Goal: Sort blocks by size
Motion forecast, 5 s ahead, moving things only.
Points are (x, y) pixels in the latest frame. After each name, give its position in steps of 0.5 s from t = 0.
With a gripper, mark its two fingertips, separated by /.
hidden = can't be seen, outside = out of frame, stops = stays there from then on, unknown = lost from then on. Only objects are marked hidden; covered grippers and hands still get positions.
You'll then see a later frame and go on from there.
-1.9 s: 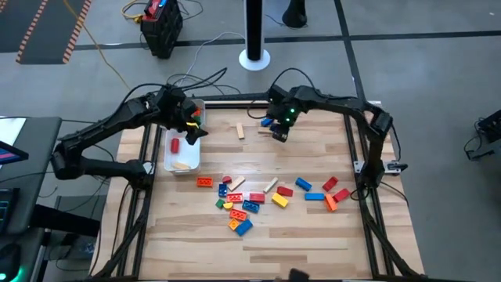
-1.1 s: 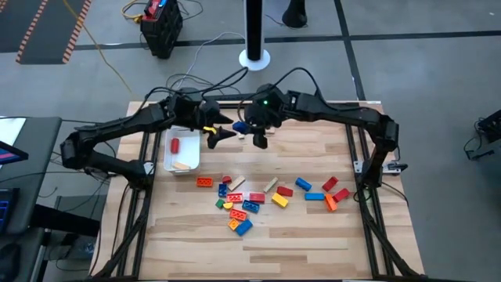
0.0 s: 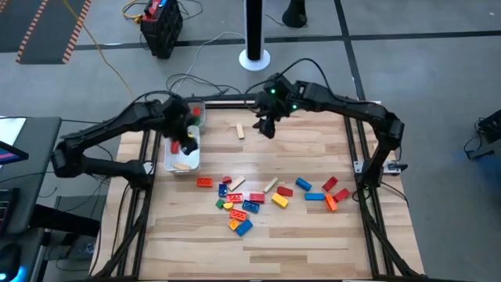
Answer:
blue rectangular block: (303, 184) (303, 184) (303, 184) (303, 184) (303, 184) (303, 184) (303, 184) (303, 184) (303, 184) (303, 184) (297, 176)
robot's left gripper: (192, 141)/(194, 143) (181, 152)/(186, 155) (181, 152)/(186, 155) (181, 152)/(186, 155) (181, 152)/(186, 155) (183, 150)/(188, 154) (193, 143)/(199, 145) (198, 138)/(204, 137) (226, 111)/(229, 114) (232, 126)/(235, 130) (226, 122)/(230, 130)
robot's right gripper: (253, 128)/(257, 117) (252, 126)/(255, 115) (259, 132)/(262, 122) (260, 136)/(263, 126) (282, 168)/(288, 159) (298, 178)/(305, 168) (305, 179)/(310, 169) (307, 178)/(312, 168) (301, 182)/(305, 171) (301, 190)/(305, 179) (304, 188)/(306, 181)

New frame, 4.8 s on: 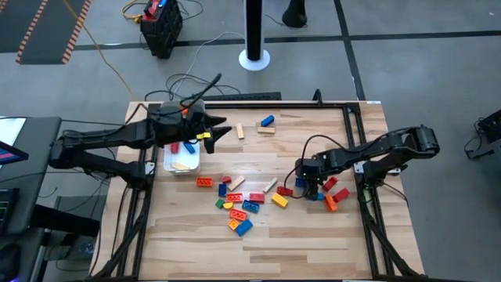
blue rectangular block: (303, 183) (288, 165) (276, 150) (272, 146) (274, 147) (275, 149) (270, 148) (269, 146) (263, 145) (233, 145) (198, 151)
robot's left gripper: (226, 119)/(231, 126) (227, 137)/(231, 146) (246, 144)/(252, 149) (264, 144)/(270, 145) (266, 143)/(273, 144) (261, 142)/(269, 143) (264, 142)/(270, 144) (266, 141)/(272, 143) (266, 144)/(268, 145) (228, 137)/(231, 139) (187, 145)/(194, 149)
robot's right gripper: (305, 190)/(308, 180) (297, 179)/(298, 172) (273, 153)/(275, 144) (275, 153)/(277, 145) (275, 154)/(277, 146) (277, 156)/(279, 147) (273, 155)/(275, 146) (269, 153)/(271, 144) (270, 155)/(273, 142) (282, 154)/(286, 139) (283, 157)/(287, 143)

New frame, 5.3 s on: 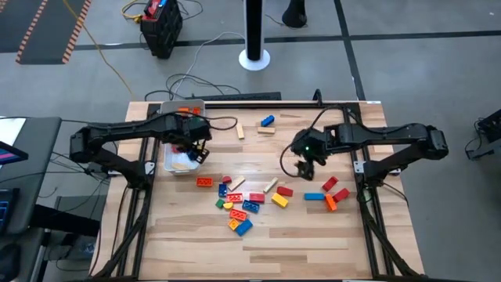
robot's left gripper: (186, 144)/(196, 152) (222, 165)/(229, 174) (224, 170)/(231, 180) (225, 170)/(231, 180) (225, 173)/(229, 181) (225, 176)/(228, 182) (231, 163)/(233, 166) (202, 110)/(205, 113) (189, 111)/(196, 115) (212, 126)/(218, 133) (220, 130)/(226, 137)
robot's right gripper: (295, 167)/(299, 153) (289, 168)/(292, 154) (287, 168)/(291, 154) (287, 174)/(290, 160) (285, 172)/(288, 159) (284, 171)/(288, 157) (283, 168)/(287, 154) (278, 164)/(283, 151) (276, 157)/(283, 146) (278, 143)/(286, 133) (278, 151)/(284, 141)

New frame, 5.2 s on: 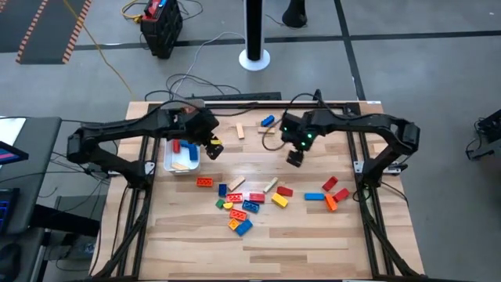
red rectangular block: (330, 184) (330, 184) (330, 184) (330, 184) (325, 180) (297, 165) (270, 149) (257, 143) (256, 143) (246, 140) (214, 150)
robot's left gripper: (214, 135)/(220, 142) (218, 132)/(224, 140) (217, 131)/(223, 139) (216, 129)/(222, 137) (216, 127)/(222, 135) (232, 131)/(237, 141) (247, 133)/(250, 149) (258, 135)/(263, 150) (258, 136)/(260, 143) (248, 136)/(250, 143) (199, 141)/(203, 145)
robot's right gripper: (293, 160)/(298, 150) (324, 184)/(332, 174) (322, 193)/(329, 183) (324, 189)/(327, 185) (319, 184)/(321, 182) (280, 160)/(281, 158) (260, 144)/(261, 142) (257, 141)/(257, 140) (255, 140)/(256, 139) (255, 135)/(257, 133) (256, 132)/(259, 128)

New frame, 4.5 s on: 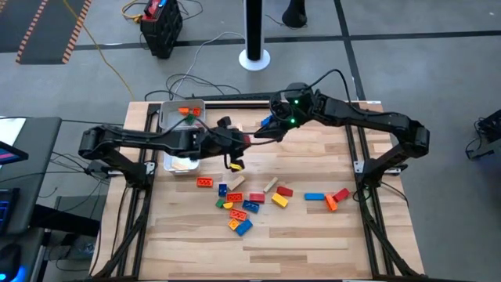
red rectangular block: (246, 140) (214, 150) (183, 161) (184, 159) hidden hidden (184, 159) stops
robot's left gripper: (248, 136)/(250, 143) (199, 141)/(203, 145) (182, 147)/(192, 156) (208, 155)/(213, 168) (209, 176)/(209, 190) (210, 179)/(207, 193) (206, 182)/(205, 191) (201, 179)/(196, 187) (196, 185)/(186, 193) (202, 189)/(195, 194) (205, 187)/(203, 189)
robot's right gripper: (255, 135)/(257, 133) (256, 132)/(259, 128) (262, 152)/(266, 147) (292, 187)/(292, 178) (288, 191)/(288, 182) (289, 196)/(289, 187) (288, 196)/(289, 186) (287, 195)/(287, 186) (283, 195)/(284, 186) stops

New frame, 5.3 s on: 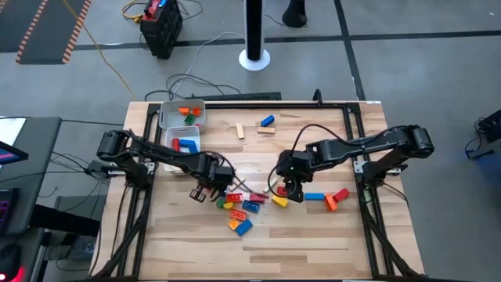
orange studded brick: (205, 188) (207, 186) hidden hidden hidden (183, 154) (188, 162) (190, 164) hidden hidden (190, 164)
robot's left gripper: (211, 180)/(211, 180) (208, 181)/(206, 185) (205, 181)/(197, 191) (207, 182)/(202, 189) (218, 175)/(217, 181) (191, 143)/(195, 147) (188, 138)/(203, 145) (221, 152)/(230, 160) (233, 176)/(241, 185) (234, 176)/(241, 186) (238, 180)/(240, 184)
robot's right gripper: (283, 192)/(284, 182) (284, 192)/(285, 183) (284, 192)/(285, 183) (284, 192)/(285, 183) (288, 178)/(289, 170) (290, 166)/(292, 157) (286, 169)/(288, 161) (287, 172)/(288, 163) (289, 164)/(291, 155) (289, 169)/(291, 160) (289, 169)/(291, 160)

